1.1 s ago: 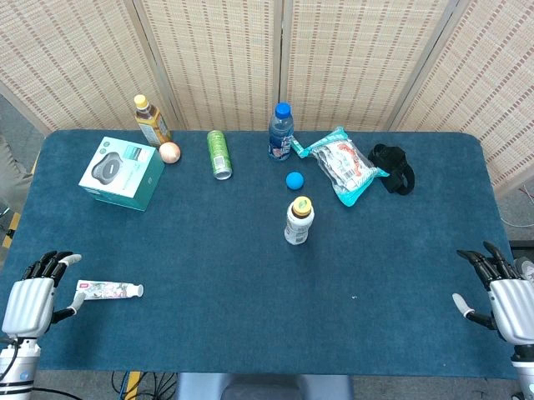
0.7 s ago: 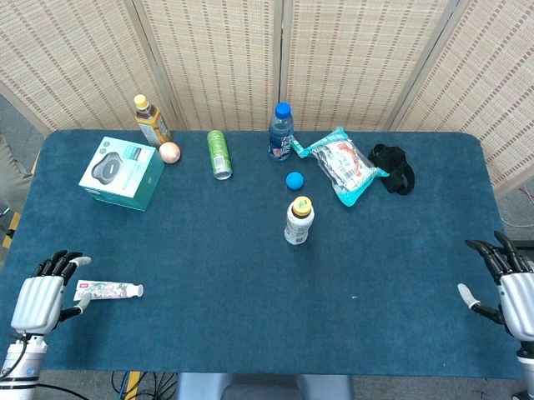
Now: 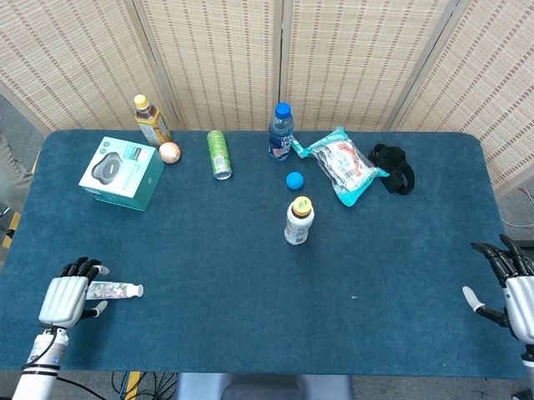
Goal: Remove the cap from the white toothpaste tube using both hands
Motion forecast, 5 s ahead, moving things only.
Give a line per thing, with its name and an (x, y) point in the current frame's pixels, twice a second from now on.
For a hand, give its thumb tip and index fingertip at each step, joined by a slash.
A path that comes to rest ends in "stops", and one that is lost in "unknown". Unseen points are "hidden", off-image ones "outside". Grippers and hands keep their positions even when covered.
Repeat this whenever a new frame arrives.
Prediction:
white toothpaste tube: (108, 290) (108, 290) (108, 290) (108, 291) (111, 291) (112, 285) (127, 272) (154, 265) (175, 265) (186, 260) (190, 261)
left robot hand: (106, 302)/(108, 272) (112, 304)/(114, 278) (116, 302)/(117, 281) (114, 300)/(115, 282) (117, 298)/(117, 283) (118, 291)/(116, 279) (131, 278)/(130, 266) (156, 271)/(157, 260) (177, 270)/(178, 259) (189, 265)/(189, 253) (194, 266)/(194, 255)
right robot hand: (465, 288)/(471, 244) (467, 289)/(474, 245) (469, 290)/(476, 246) (469, 291)/(477, 247) (471, 292)/(480, 247) (467, 290)/(475, 245) (423, 285)/(417, 244) (348, 276)/(319, 257) (294, 283)/(256, 267) (263, 281)/(228, 266) (247, 276)/(216, 259)

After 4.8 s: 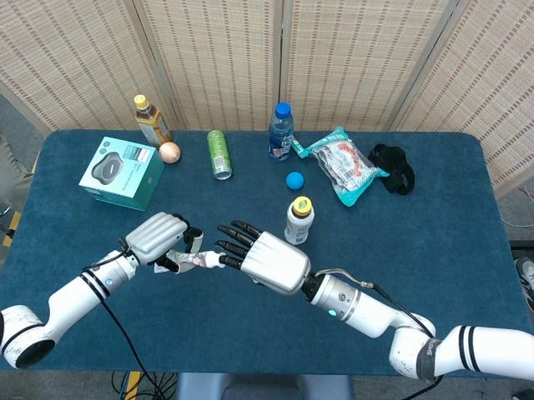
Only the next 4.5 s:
white toothpaste tube: (189, 261) (190, 262) (188, 263) (186, 263) (182, 263) (181, 262) (183, 265) (180, 266) (177, 272) (177, 267)
left robot hand: (194, 265)/(193, 254) (195, 267)/(195, 256) (194, 267)/(194, 256) (193, 266)/(191, 256) (192, 265)/(189, 255) (191, 265)/(188, 255) (192, 268)/(189, 257) (187, 269)/(184, 259) (181, 274)/(179, 265) (171, 271)/(182, 254)
right robot hand: (250, 277)/(219, 260) (239, 274)/(209, 258) (238, 274)/(209, 258) (238, 272)/(211, 257) (241, 270)/(215, 255) (244, 267)/(222, 252) (245, 266)/(223, 251) (256, 263)/(228, 244) (297, 247)/(269, 224) (347, 234)/(322, 210)

